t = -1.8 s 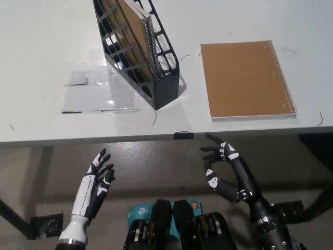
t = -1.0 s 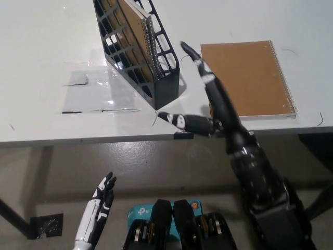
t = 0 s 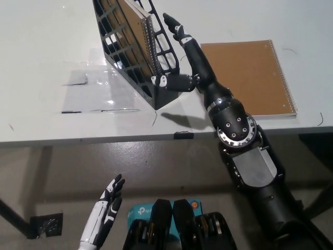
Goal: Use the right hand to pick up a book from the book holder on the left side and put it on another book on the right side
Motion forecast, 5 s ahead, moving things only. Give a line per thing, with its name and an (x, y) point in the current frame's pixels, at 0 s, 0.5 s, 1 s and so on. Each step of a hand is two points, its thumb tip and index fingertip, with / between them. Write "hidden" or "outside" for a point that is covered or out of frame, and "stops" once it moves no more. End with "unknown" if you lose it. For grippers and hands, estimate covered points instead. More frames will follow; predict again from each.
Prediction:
brown spiral notebook: (133, 40) (133, 40) (133, 40) (133, 40) (133, 40) (132, 40) (133, 39) (134, 38) (136, 37) (139, 28) (138, 11)
left hand: (119, 198)/(120, 176) (124, 201)/(123, 177) (128, 203)/(125, 177) (134, 204)/(125, 177) (138, 205)/(125, 177) (138, 205)/(125, 177) (138, 205)/(126, 177) stops
right hand: (149, 79)/(164, 15) (136, 69)/(154, 6) (127, 63)/(146, 2) (124, 59)/(141, 2) (117, 57)/(137, 0) (112, 56)/(134, 0) (120, 37)/(135, 2) (131, 19)/(138, 3) (137, 16)/(148, 2) (152, 6)/(175, 0) (157, 0)/(177, 0)

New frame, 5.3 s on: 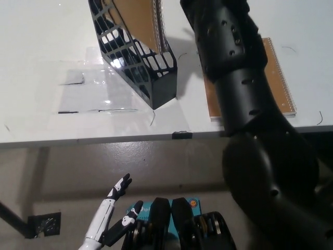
brown spiral notebook: (138, 0) (149, 0) (192, 0) (226, 0) (229, 16) (245, 36) (255, 48) (250, 66) (248, 71) (247, 72) (233, 74)
left hand: (140, 202)/(129, 174) (141, 203)/(129, 174) (141, 204)/(129, 177) (140, 208)/(128, 181) (140, 212)/(128, 185) (140, 213)/(128, 185) (140, 214)/(128, 188) (140, 215)/(128, 188) (139, 214)/(128, 188) (138, 212)/(127, 186) (138, 211)/(127, 185)
right hand: (162, 0)/(182, 0) (190, 0)/(209, 0) (244, 0)/(261, 0) (277, 0)/(289, 0) (269, 0)/(280, 0) (279, 0)/(289, 0) (287, 0)/(297, 0) (280, 9)/(289, 9) (277, 16)/(286, 16) (281, 20)/(291, 16) (287, 22)/(298, 4)

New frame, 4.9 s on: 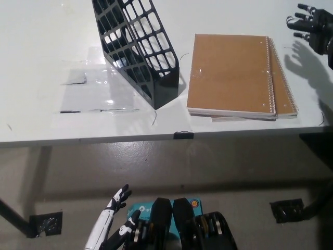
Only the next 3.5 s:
left hand: (138, 211)/(127, 185) (137, 207)/(127, 181) (135, 194)/(129, 169) (131, 178)/(129, 154) (125, 167)/(124, 142) (122, 175)/(121, 151) (124, 187)/(122, 162) (128, 194)/(122, 168)
right hand: (287, 24)/(298, 6) (290, 11)/(306, 0) (284, 27)/(307, 11) (257, 85)/(283, 42) (230, 131)/(256, 82) (216, 172)/(234, 129) (216, 195)/(229, 154) (217, 195)/(228, 154)

